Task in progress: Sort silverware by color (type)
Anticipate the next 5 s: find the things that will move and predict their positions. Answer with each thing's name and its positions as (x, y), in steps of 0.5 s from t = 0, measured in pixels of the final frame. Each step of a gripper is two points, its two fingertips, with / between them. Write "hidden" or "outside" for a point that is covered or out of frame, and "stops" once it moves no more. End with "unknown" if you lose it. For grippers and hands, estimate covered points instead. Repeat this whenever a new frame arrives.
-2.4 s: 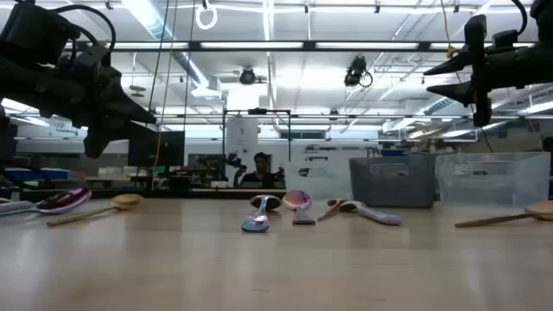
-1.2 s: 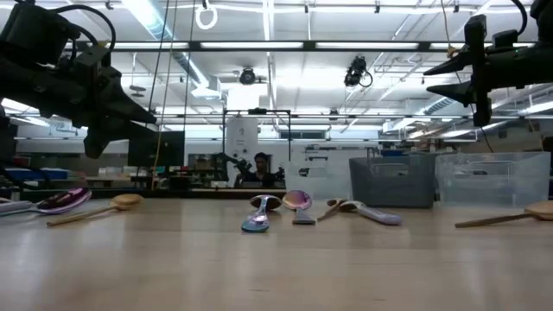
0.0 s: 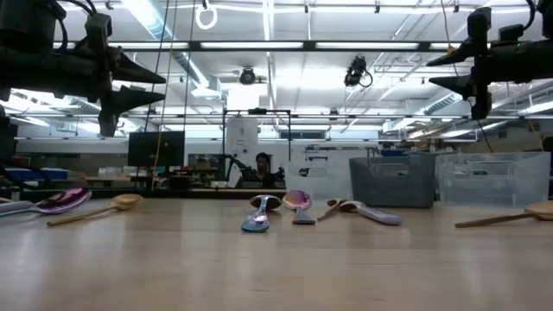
silver spoon with gray handle: (366, 212) (366, 212) (366, 212) (366, 212) (366, 212) (368, 212) (371, 212) (384, 213) (389, 212) stops
small wooden spoon: (334, 209) (334, 209) (334, 209) (334, 209) (334, 209) (334, 209) (334, 209) (330, 209) (315, 208) stops
robot's left gripper: (166, 98)/(167, 83) (163, 35)/(157, 17) (186, 37)/(186, 23) (203, 68)/(206, 55) (210, 67)/(215, 58) (201, 78)/(205, 70) stops
robot's right gripper: (427, 65)/(429, 80) (425, 36)/(424, 52) (392, 75)/(394, 88) (391, 91)/(394, 102) (346, 110)/(353, 118) (326, 146)/(337, 148) (369, 209)/(384, 206) (390, 216)/(398, 214) (391, 206)/(393, 205) (377, 173)/(379, 173) (366, 193)/(372, 190)

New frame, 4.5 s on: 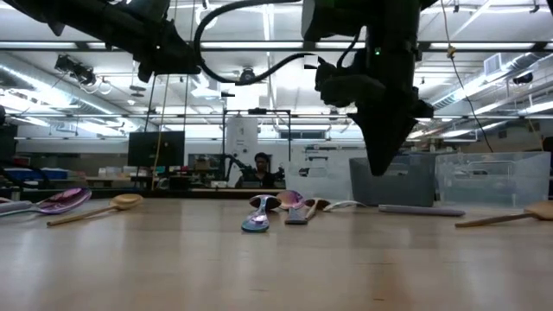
silver spoon with gray handle: (391, 208) (391, 208) (391, 208) (393, 208) (392, 197) (384, 157) (378, 114) (411, 98) (452, 103) (477, 135) (483, 166)
robot's left gripper: (202, 72)/(206, 64) (201, 74)/(205, 67) (201, 74)/(205, 66) (199, 77)/(202, 69) (199, 77)/(202, 69) (199, 77)/(202, 69) (199, 77)/(202, 69) (199, 77)/(202, 69) (199, 77)/(202, 69) (204, 61)/(208, 53) (209, 37)/(213, 29)
robot's right gripper: (377, 173)/(379, 173) (366, 193)/(372, 190) (367, 212)/(371, 210) (371, 215)/(372, 215) (369, 195)/(369, 195) (363, 154)/(363, 154) (357, 108)/(357, 108) (390, 94)/(390, 94) (435, 106)/(435, 106) (466, 142)/(467, 142) (464, 168)/(465, 167)

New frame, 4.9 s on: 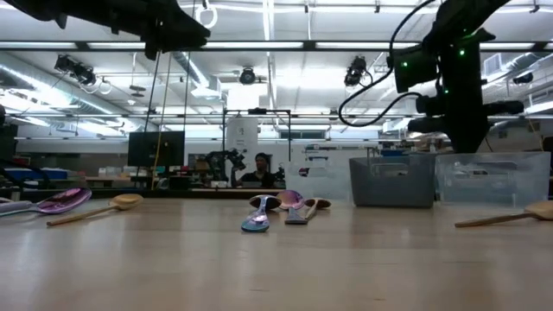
silver spoon with gray handle: (482, 162) (488, 182) (491, 196) (493, 201) stops
robot's left gripper: (208, 41)/(212, 33) (209, 30)/(213, 22) (209, 31)/(213, 22) (209, 31)/(213, 23) (209, 31)/(213, 23) (209, 32)/(213, 23) (209, 32)/(213, 23) (209, 32)/(213, 23) (209, 32)/(213, 23) (209, 32)/(213, 24) (209, 19)/(213, 12)
robot's right gripper: (466, 164)/(466, 164) (472, 184)/(473, 184) (481, 202)/(481, 202) (477, 204)/(484, 203) (464, 182)/(472, 181) (444, 152)/(451, 151) (437, 138)/(445, 139) (447, 129)/(455, 130) (485, 137)/(495, 139) outside outside

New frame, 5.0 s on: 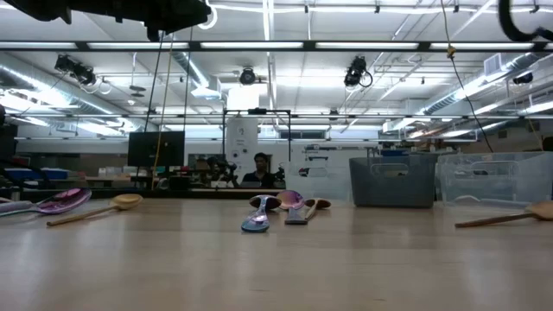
robot's left gripper: (209, 19)/(213, 12) (209, 24)/(213, 18) (209, 29)/(213, 23) (209, 31)/(213, 26) (205, 29)/(209, 24) (205, 31)/(209, 25) stops

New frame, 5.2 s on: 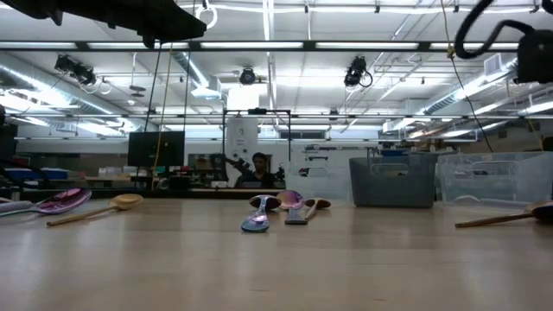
silver spoon with gray handle: hidden (544, 125) (514, 112) (489, 122) (487, 152) (493, 181) (490, 200) stops
robot's left gripper: (205, 34)/(208, 29) (205, 34)/(208, 29) (204, 47)/(207, 41) (198, 55)/(198, 46) (196, 55)/(195, 45) (198, 56)/(198, 46) (178, 77)/(178, 64) (154, 123)/(159, 110) (199, 160)/(209, 150) (258, 187)/(274, 183) (254, 178)/(273, 177)
robot's right gripper: outside (543, 121)/(544, 121) (489, 111)/(490, 111) (467, 119)/(467, 119) (467, 152)/(467, 152) (469, 182)/(471, 181) (447, 183)/(454, 182) (402, 131)/(408, 130) (380, 109)/(384, 109) (390, 92)/(392, 93) (401, 86)/(403, 87)

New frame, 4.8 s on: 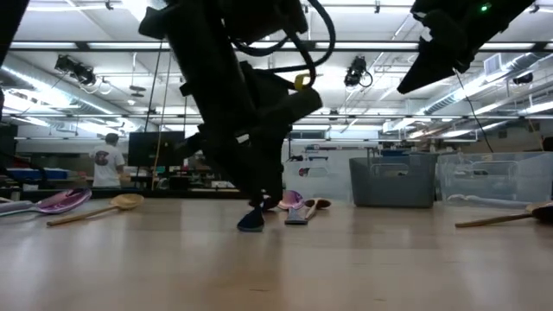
iridescent spoon with rounded handle: (257, 213) (239, 211) (220, 210) (219, 197) (229, 175) (282, 139) (299, 128) (314, 116) (316, 129) (318, 142) (321, 155)
robot's left gripper: (259, 202)/(277, 200) (227, 167)/(246, 169) (213, 204)/(232, 209) (207, 223)/(216, 227) (234, 179)/(236, 180) (287, 140)/(288, 140) (313, 121)/(314, 122) (316, 115)/(318, 115) (326, 117)/(328, 118) (325, 131)/(327, 131) (327, 151)/(329, 151)
robot's right gripper: (400, 90)/(402, 91) (397, 81)/(399, 82) (395, 80)/(397, 81) (395, 81)/(397, 82) (395, 84)/(396, 85) (396, 93)/(398, 92) stops

